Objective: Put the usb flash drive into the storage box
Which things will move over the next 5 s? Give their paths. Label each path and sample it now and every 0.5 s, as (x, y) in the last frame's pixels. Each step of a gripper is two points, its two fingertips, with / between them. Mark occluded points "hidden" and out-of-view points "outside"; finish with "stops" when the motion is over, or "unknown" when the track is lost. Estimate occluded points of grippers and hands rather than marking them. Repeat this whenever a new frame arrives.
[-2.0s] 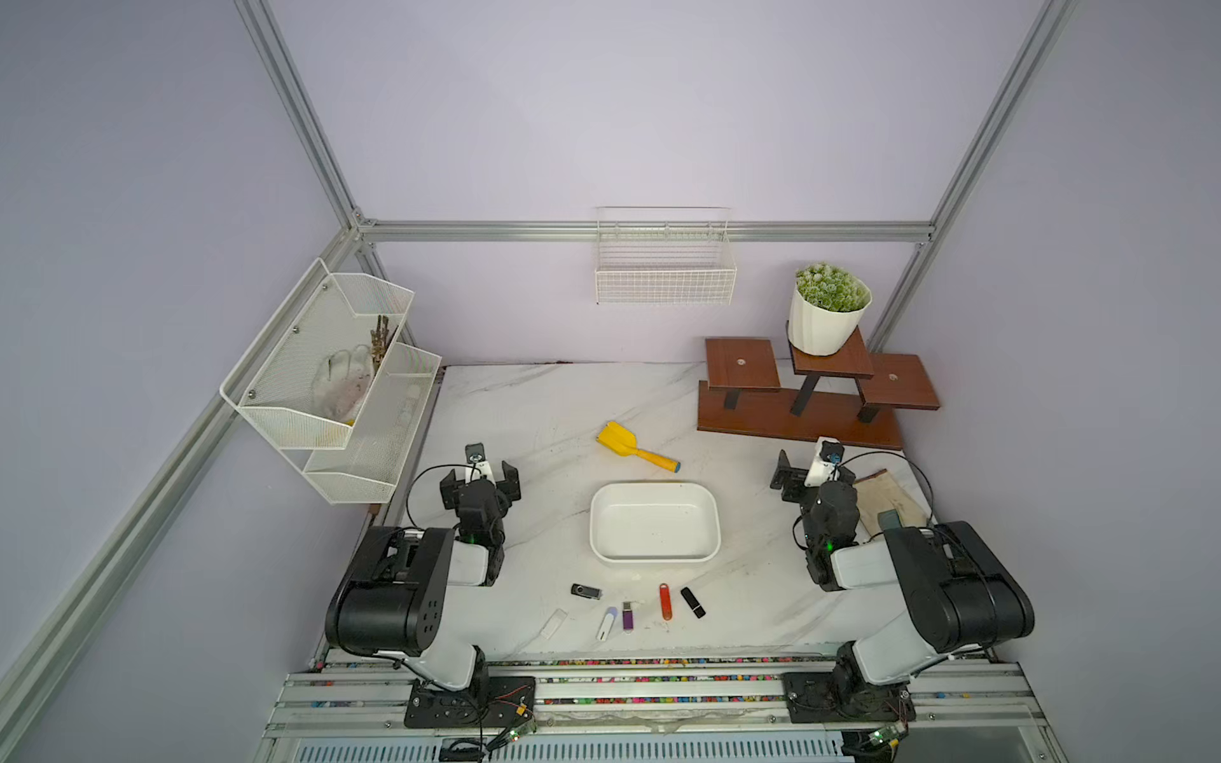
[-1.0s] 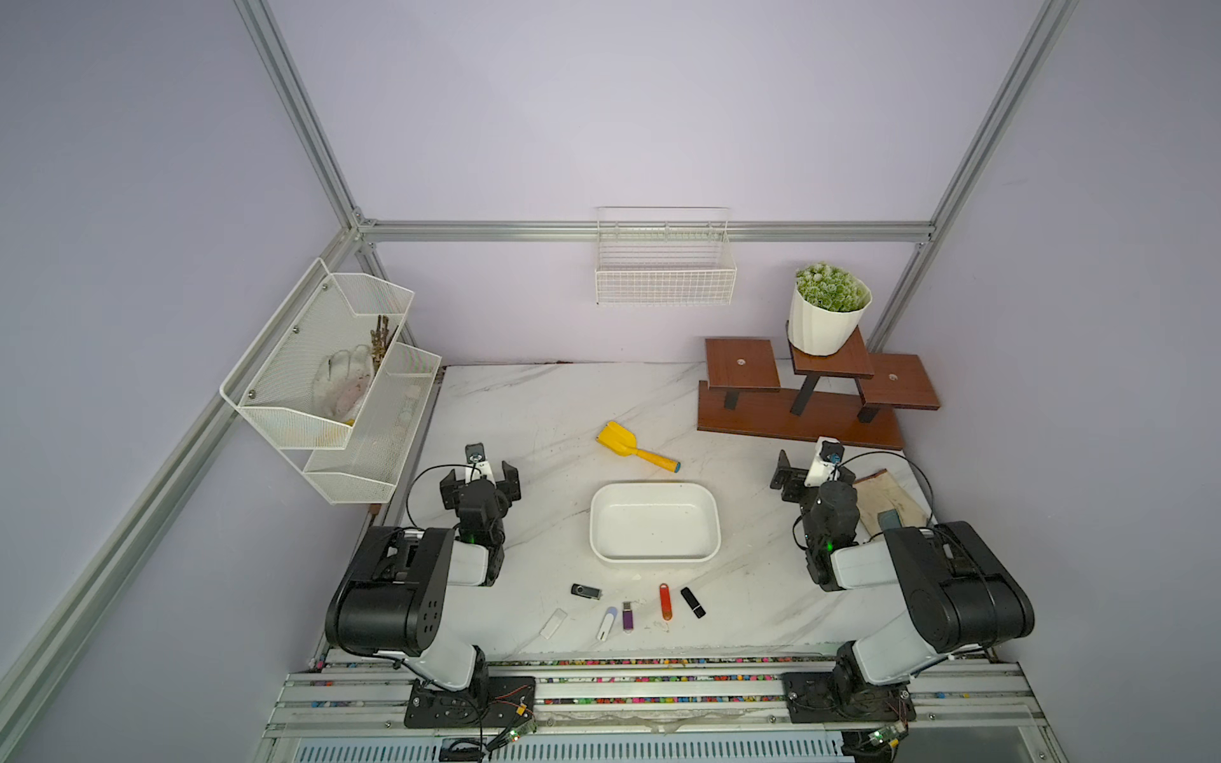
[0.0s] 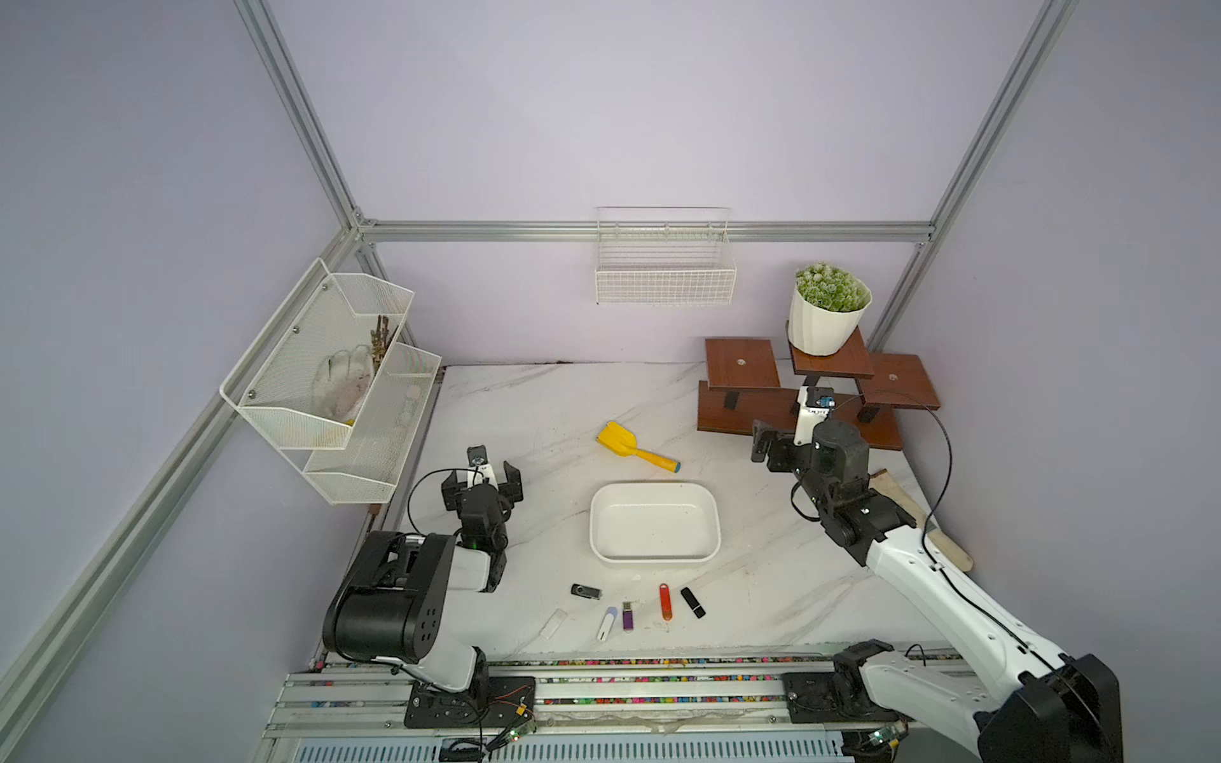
robot's left gripper: (457, 471)/(505, 464) (480, 428)/(530, 428) (480, 432)/(532, 429) (479, 470)/(532, 465) (488, 493)/(539, 486) (490, 499)/(541, 491) (491, 499)/(542, 492) (491, 501)/(542, 493) (492, 503)/(543, 496) (502, 509)/(552, 502) (514, 529)/(563, 521)
robot's right gripper: (756, 422)/(806, 423) (741, 448)/(789, 446) (700, 521)/(741, 508) (691, 614)/(723, 597) (684, 618)/(702, 607) (683, 609)/(700, 598) (685, 609)/(697, 601) (686, 609)/(694, 605) (666, 582)/(674, 577) (669, 530)/(678, 527) (673, 527)/(681, 525)

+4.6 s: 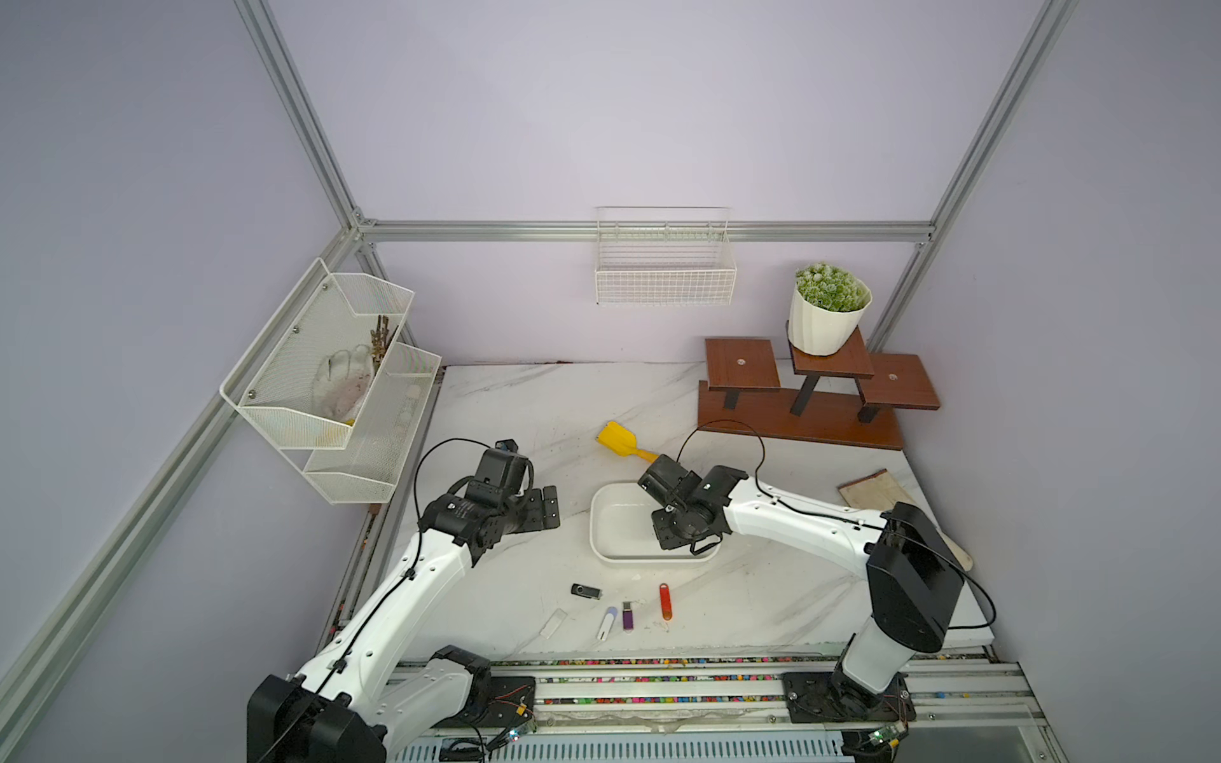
robot's left gripper: (505, 511)/(555, 505) (518, 534)/(568, 527) (541, 571)/(590, 568) (543, 611)/(593, 612) (527, 625)/(576, 622) (527, 628)/(569, 626) (544, 620)/(570, 621) (542, 627)/(564, 627) (548, 626)/(556, 626) (555, 613)/(563, 613) (592, 494)/(601, 495)
robot's right gripper: (669, 532)/(678, 529) (673, 528)/(680, 526) (670, 527)/(686, 522) (652, 512)/(685, 503) (648, 497)/(683, 487) (652, 491)/(687, 481) (655, 487)/(690, 477) (656, 486)/(691, 476) (657, 486)/(691, 476) (660, 485)/(695, 476) (685, 470)/(722, 464)

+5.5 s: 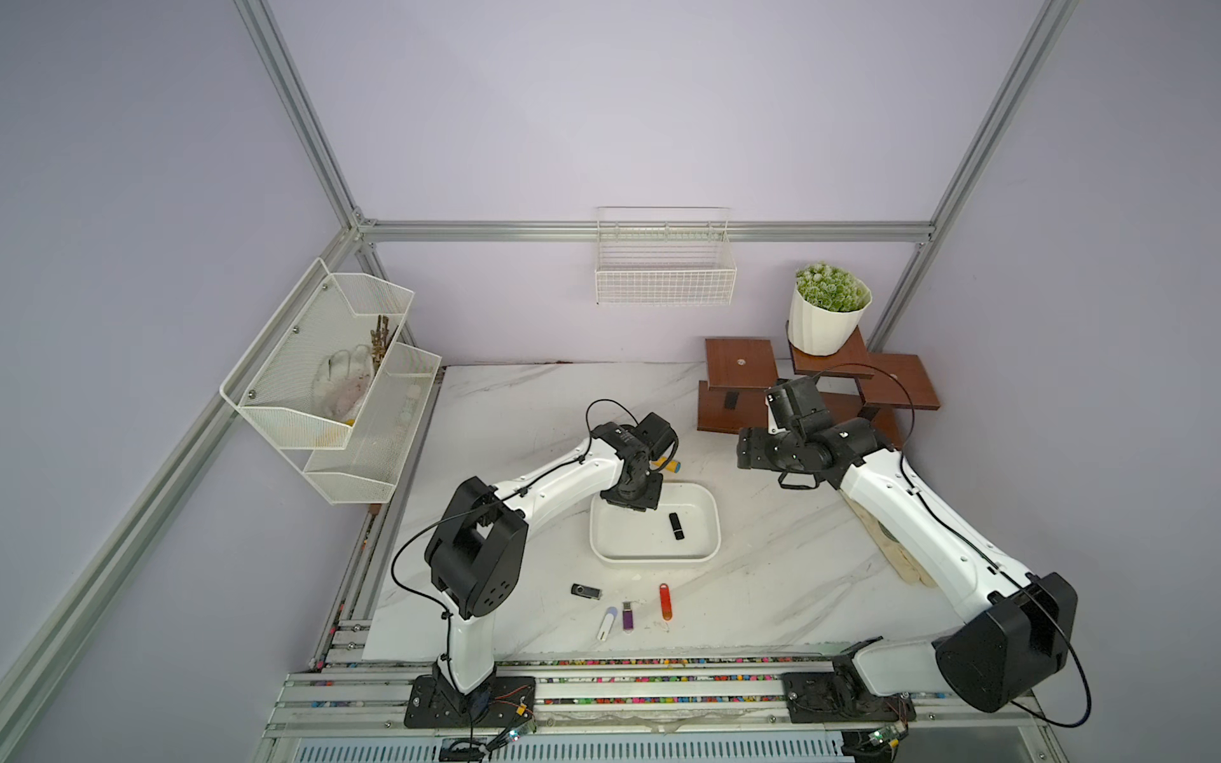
robot's left gripper: (635, 502)/(642, 503) (663, 525)/(671, 526) (656, 526)/(663, 528) (647, 514)/(673, 519) (570, 444)/(615, 444) (536, 497)/(587, 497) (533, 505)/(584, 503) (531, 514)/(582, 513) (534, 529)/(584, 527) (537, 553)/(586, 550) (544, 570)/(592, 567)
robot's right gripper: (739, 449)/(779, 452) (743, 449)/(783, 452) (743, 452)/(783, 454) (738, 472)/(777, 473) (696, 546)/(731, 540) (660, 605)/(689, 594) (653, 606)/(674, 598) (656, 604)/(669, 599) (662, 607)/(670, 604) (650, 544)/(658, 542) (647, 526)/(654, 523)

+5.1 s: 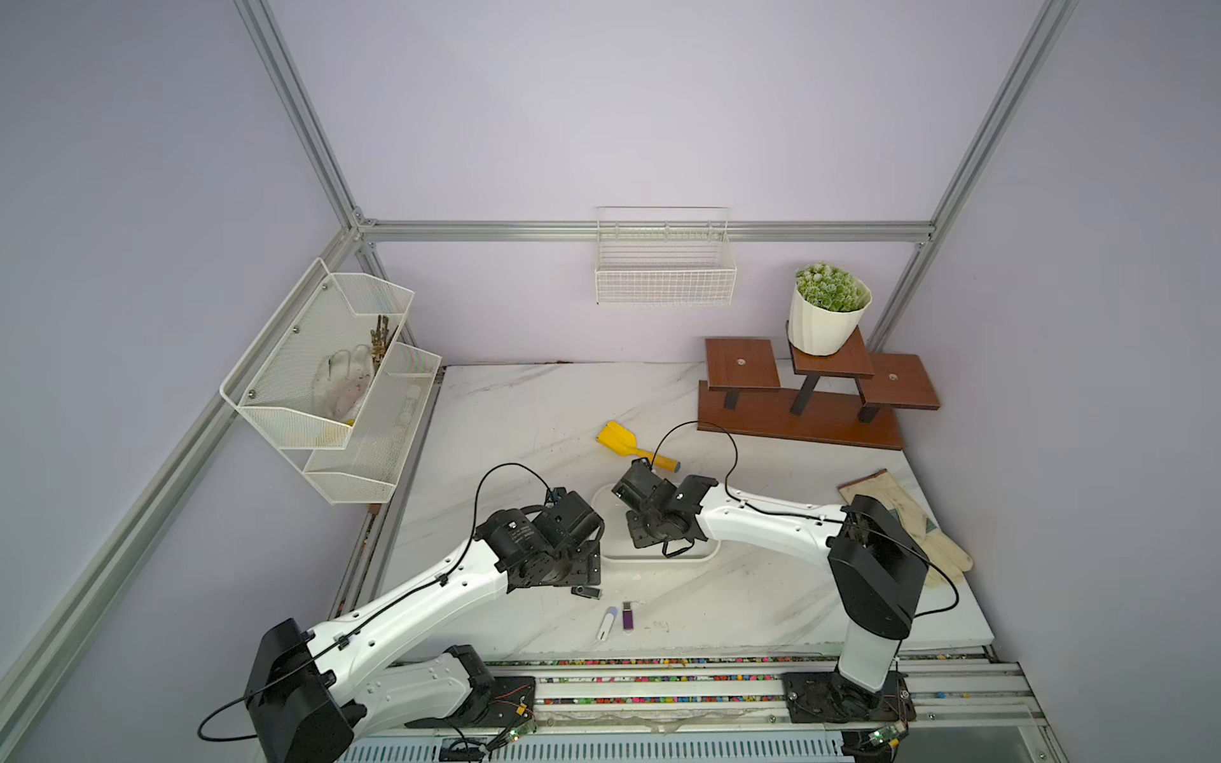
robot's left gripper: (544, 570)/(593, 567) (553, 579)/(599, 579) (565, 604)/(608, 608) (574, 618)/(612, 624) (584, 623)/(616, 630) (599, 621)/(616, 625) (602, 622)/(610, 624) (611, 560)/(620, 562) (609, 509)/(616, 510) (618, 523)/(625, 524) (618, 527)/(629, 530)
robot's right gripper: (643, 526)/(651, 524) (637, 529)/(644, 527) (628, 527)/(647, 521) (641, 473)/(664, 469) (652, 474)/(675, 471) (661, 474)/(684, 471) (667, 476)/(690, 473) (676, 473)/(699, 470) (714, 473)/(740, 473) (714, 493)/(741, 493) (710, 507)/(736, 506)

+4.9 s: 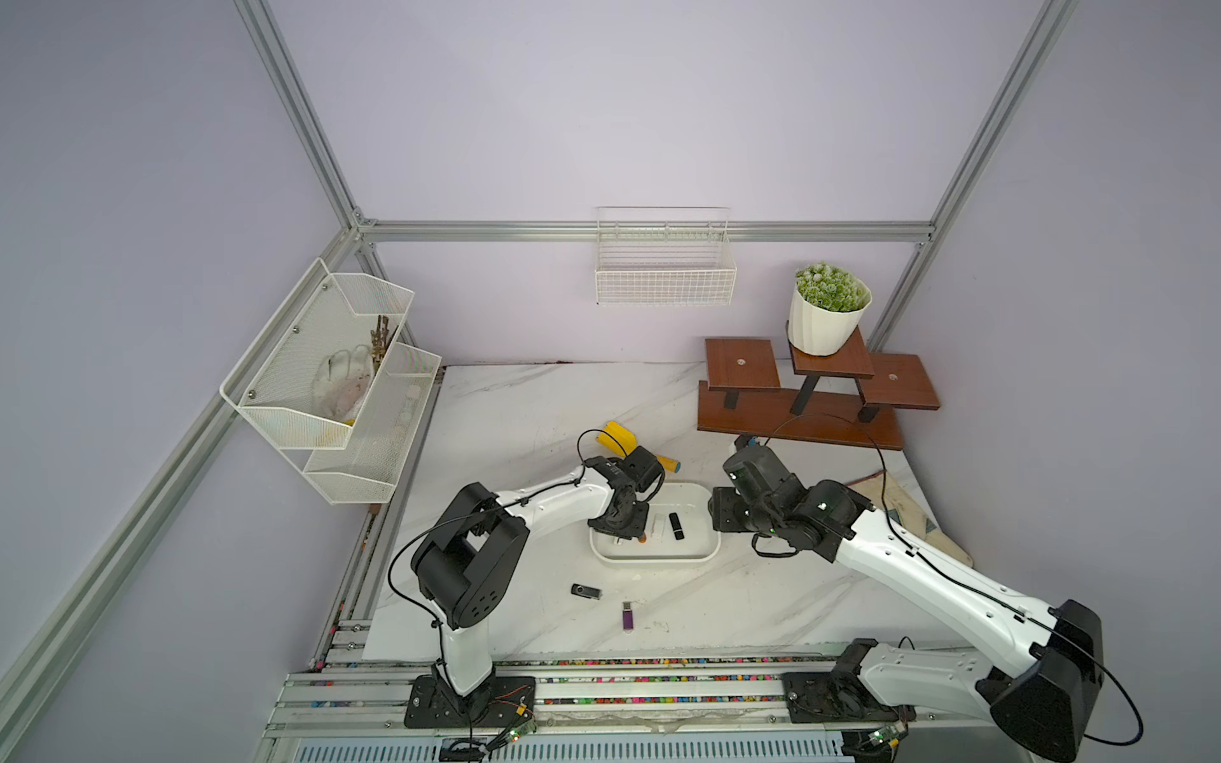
robot's left gripper: (619, 528)/(627, 529) (612, 530)/(634, 535) (617, 474)/(654, 481) (531, 509)/(579, 511) (524, 529)/(573, 528) (523, 533)/(573, 532) (523, 535)/(572, 534) (524, 536)/(573, 535) (523, 545)/(572, 543) (529, 546)/(578, 543) (533, 547)/(581, 544)
robot's right gripper: (710, 505)/(736, 504) (712, 509)/(738, 508) (688, 549)/(716, 544) (635, 599)/(663, 589) (614, 618)/(639, 607) (613, 620)/(634, 609) (623, 616)/(636, 609) (629, 615)/(637, 611) (624, 563)/(632, 560) (666, 516)/(674, 514) (688, 520)/(695, 518)

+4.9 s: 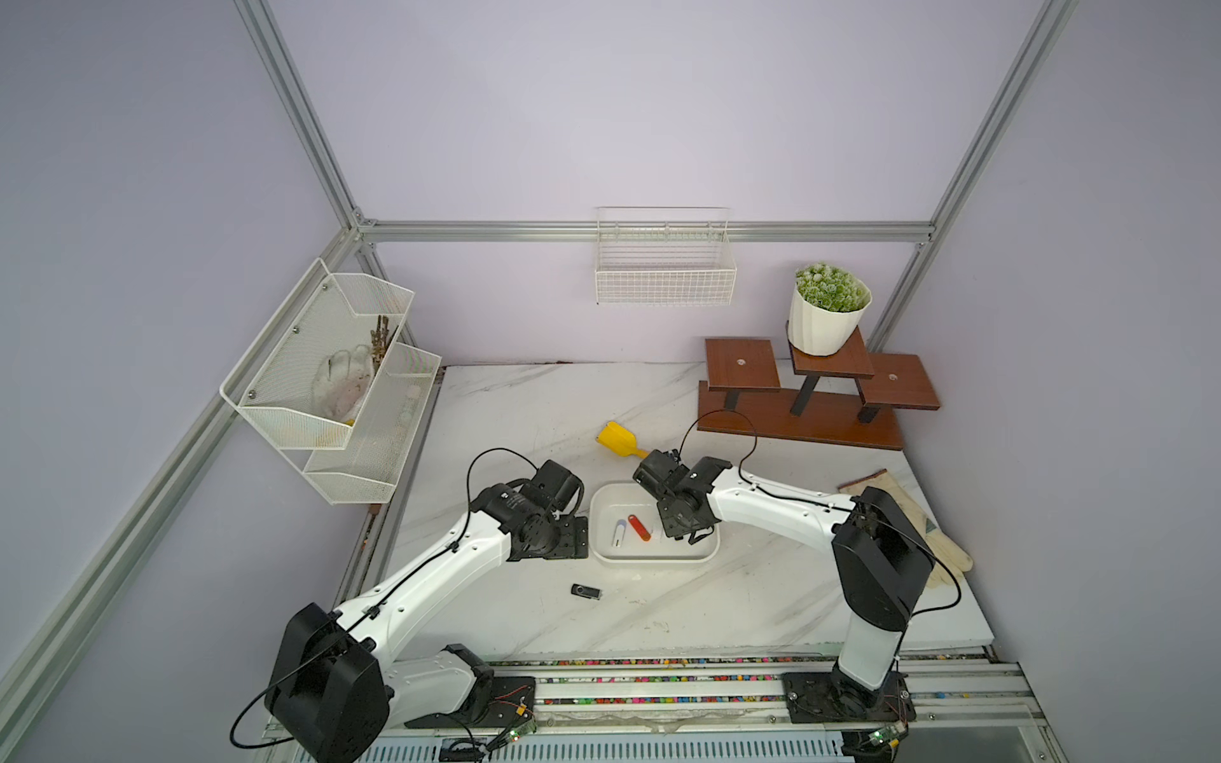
robot's left gripper: (533, 546)/(581, 544) (538, 575)/(586, 574) (540, 581)/(588, 578) (554, 582)/(561, 581) (570, 571)/(571, 571) (573, 574)/(574, 574) (572, 583)/(573, 583) (575, 577)/(576, 577) (580, 593)/(581, 593) (588, 608)/(589, 608) (570, 590)/(606, 588)
robot's right gripper: (684, 518)/(692, 515) (688, 523)/(695, 521) (681, 522)/(700, 517) (680, 496)/(698, 492) (690, 487)/(708, 484) (691, 489)/(709, 485) (693, 493)/(711, 489) stops

